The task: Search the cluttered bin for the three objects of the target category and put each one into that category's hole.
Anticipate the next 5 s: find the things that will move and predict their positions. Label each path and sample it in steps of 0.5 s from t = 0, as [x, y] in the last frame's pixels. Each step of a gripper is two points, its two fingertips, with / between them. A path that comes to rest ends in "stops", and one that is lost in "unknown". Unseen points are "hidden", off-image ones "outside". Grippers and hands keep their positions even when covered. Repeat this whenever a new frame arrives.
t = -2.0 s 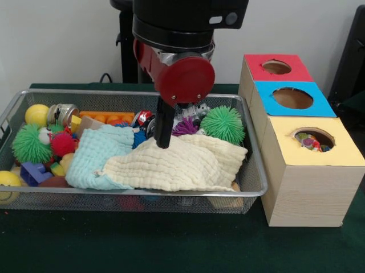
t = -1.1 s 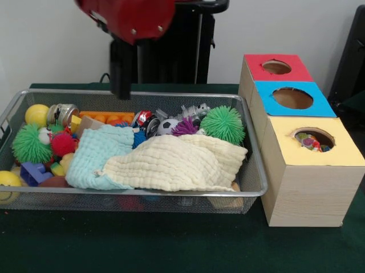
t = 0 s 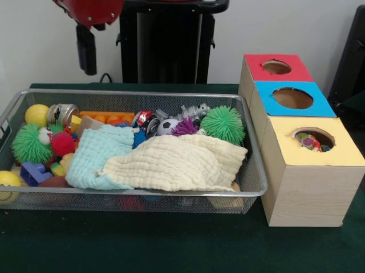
gripper: [82, 70]/[82, 70] [111, 74]/[111, 74] [111, 64]/[111, 64] [81, 80]/[81, 80] [74, 96]/[74, 96] [89, 112]/[89, 112] [107, 114]/[107, 114] [124, 93]/[124, 93] [116, 90]/[116, 90] [116, 105]/[116, 105] [120, 115]/[120, 115]

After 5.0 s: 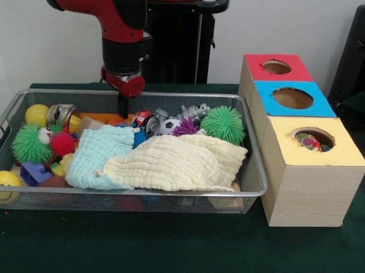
long orange building block: [107, 119] [106, 119] [104, 120] [100, 120] [99, 121] [99, 121] [98, 122] [98, 122] [98, 122] [98, 122] [102, 119]
gripper: [120, 115]/[120, 115] [120, 115]/[120, 114] [118, 116]/[117, 114] [116, 117]/[113, 114] [120, 122]/[110, 115] [110, 117]/[110, 117] [111, 118]/[111, 118] [112, 119]/[111, 118] [111, 119]/[110, 118] [112, 119]/[110, 118] [112, 102]/[108, 99]

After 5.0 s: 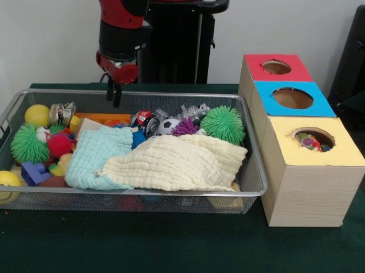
gripper: [112, 105]/[109, 102] [105, 86]/[99, 79] [109, 101]/[102, 92] [114, 114]/[107, 106] [111, 116]/[103, 108] [96, 119]/[86, 113] [96, 117]/[84, 114] [98, 116]/[85, 113] [98, 116]/[85, 111] [96, 115]/[90, 113] [97, 115]/[91, 113]

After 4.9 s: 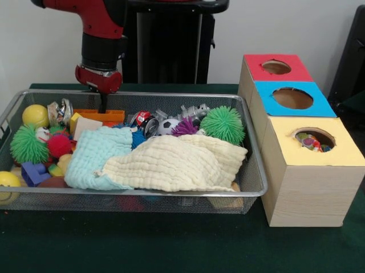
long orange building block: [98, 117] [99, 113] [101, 108] [105, 100] [108, 97] [108, 110] [108, 117] stops
gripper: [97, 115]/[91, 113] [98, 115]/[92, 112] [100, 107]/[96, 103] [106, 97]/[101, 94] [109, 92]/[105, 89] [120, 99]/[109, 91] [128, 99]/[116, 91] [130, 99]/[118, 92] [129, 102]/[117, 94] [129, 101]/[117, 94] [130, 94]/[118, 86]

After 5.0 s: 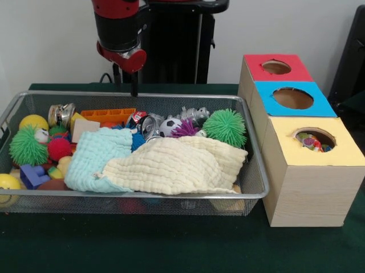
light blue cloth: [99, 160] [99, 160] [99, 160] [99, 160] [100, 161] [101, 163] [100, 163] [95, 163] [94, 163] [100, 162] [114, 149]
gripper: [130, 93]/[118, 85] [126, 91]/[113, 83] [113, 110]/[99, 102] [100, 126]/[86, 116] [97, 143]/[82, 134] [111, 166]/[96, 158] [106, 169]/[91, 162] [93, 168]/[80, 161] [87, 165]/[87, 165] [94, 162]/[94, 162] [116, 136]/[115, 136]

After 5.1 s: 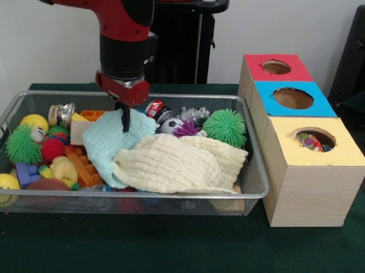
light blue cloth: [117, 146] [136, 136] [162, 125] [195, 113] [191, 118] [173, 126] [173, 126] [172, 124] [179, 114] stops
cream cloth: [180, 164] [182, 162] [186, 159] [190, 158] [187, 158] [181, 159] stops
orange striped toy tiger: hidden [128, 103] [163, 96] [205, 92] [200, 97] [169, 105] [168, 105] [168, 105] [168, 107] stops
gripper: [118, 130]/[117, 130] [139, 110]/[138, 109] [183, 103]/[183, 102] [223, 101]/[222, 101] [212, 111]/[212, 111] [184, 126]/[177, 118] [185, 128]/[176, 117] [184, 124]/[176, 114] [191, 97]/[182, 87] [202, 78]/[192, 68] [183, 82]/[175, 72]

